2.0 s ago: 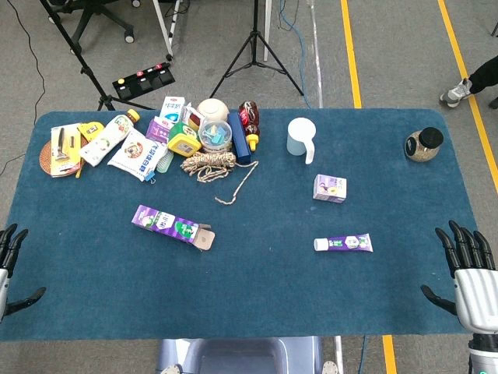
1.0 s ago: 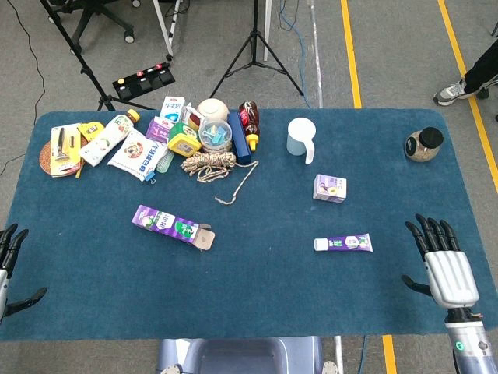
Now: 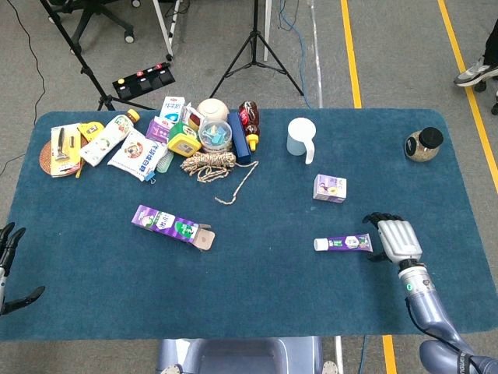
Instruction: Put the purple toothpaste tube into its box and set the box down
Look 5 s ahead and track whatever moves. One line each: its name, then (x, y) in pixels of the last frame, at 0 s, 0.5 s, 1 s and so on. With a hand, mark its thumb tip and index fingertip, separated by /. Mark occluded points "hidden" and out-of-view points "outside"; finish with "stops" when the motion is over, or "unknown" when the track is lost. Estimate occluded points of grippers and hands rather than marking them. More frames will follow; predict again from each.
purple toothpaste tube: (344, 243) (344, 243) (344, 243) (344, 242) (344, 243) (345, 240) (356, 236) (358, 238) (360, 240) (350, 245) (326, 246)
purple toothpaste box: (172, 227) (172, 227) (172, 227) (172, 227) (172, 227) (172, 227) (172, 227) (172, 227) (172, 226) (177, 222) (195, 220)
left robot hand: (44, 287)/(25, 228) (45, 287)/(25, 228) (44, 286)/(24, 228) (44, 285)/(24, 227) (52, 279)/(37, 220) (90, 256)/(103, 202) (126, 245)/(154, 203) (140, 244)/(169, 205) (149, 239)/(173, 205) (155, 234)/(173, 206) (173, 232)/(190, 203)
right robot hand: (368, 258)/(363, 221) (350, 259)/(346, 228) (347, 255)/(344, 231) (345, 252)/(343, 233) (345, 252)/(342, 233) (347, 249)/(342, 230) (357, 245)/(353, 225) (359, 247)/(356, 227) (361, 249)/(358, 229) (352, 253)/(348, 233) (329, 254)/(324, 234)

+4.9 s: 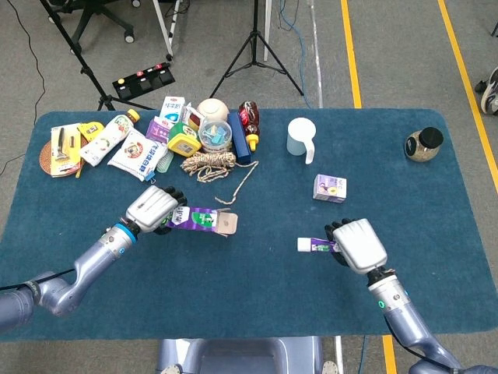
purple toothpaste tube: (330, 246) (312, 243) (298, 242) (293, 245) (293, 245) (294, 247) (296, 251) (295, 250) (295, 246) (299, 229) (295, 199)
purple toothpaste box: (191, 219) (211, 226) (225, 232) (234, 236) (237, 237) (239, 238) (244, 242) (248, 243) (253, 245) (259, 239) (256, 221)
left robot hand: (169, 231)/(186, 202) (187, 238)/(204, 209) (202, 245)/(219, 215) (211, 249)/(228, 219) (215, 251)/(233, 221) (217, 250)/(235, 221) (220, 254)/(238, 224) (225, 256)/(241, 227) (230, 259)/(244, 230) (238, 256)/(249, 226) (239, 242)/(244, 210)
right robot hand: (333, 254)/(328, 235) (315, 252)/(310, 232) (301, 250)/(295, 229) (296, 253)/(290, 232) (294, 252)/(287, 232) (295, 255)/(285, 234) (291, 258)/(278, 238) (290, 258)/(276, 238) (293, 255)/(274, 231) (316, 237)/(280, 214) (364, 207)/(321, 186)

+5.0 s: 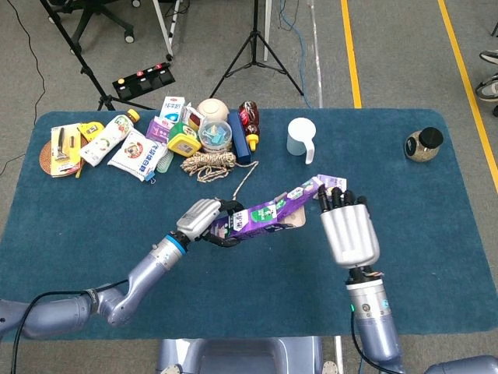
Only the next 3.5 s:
purple toothpaste tube: (295, 199) (278, 185) hidden hidden hidden hidden hidden hidden
purple toothpaste box: (256, 221) (237, 207) (221, 206) (223, 207) (216, 220) stops
left robot hand: (239, 242)/(244, 210) (223, 226)/(226, 196) (217, 222)/(217, 191) (214, 222)/(217, 193) (195, 231)/(210, 201) (189, 233)/(209, 191) (144, 234)/(152, 182) (65, 260)/(47, 203)
right robot hand: (364, 207)/(321, 186) (420, 195)/(387, 166) (426, 195)/(398, 167) (424, 197)/(397, 170) (419, 203)/(395, 176) (411, 213)/(399, 177) (401, 233)/(402, 182) (403, 246)/(409, 192)

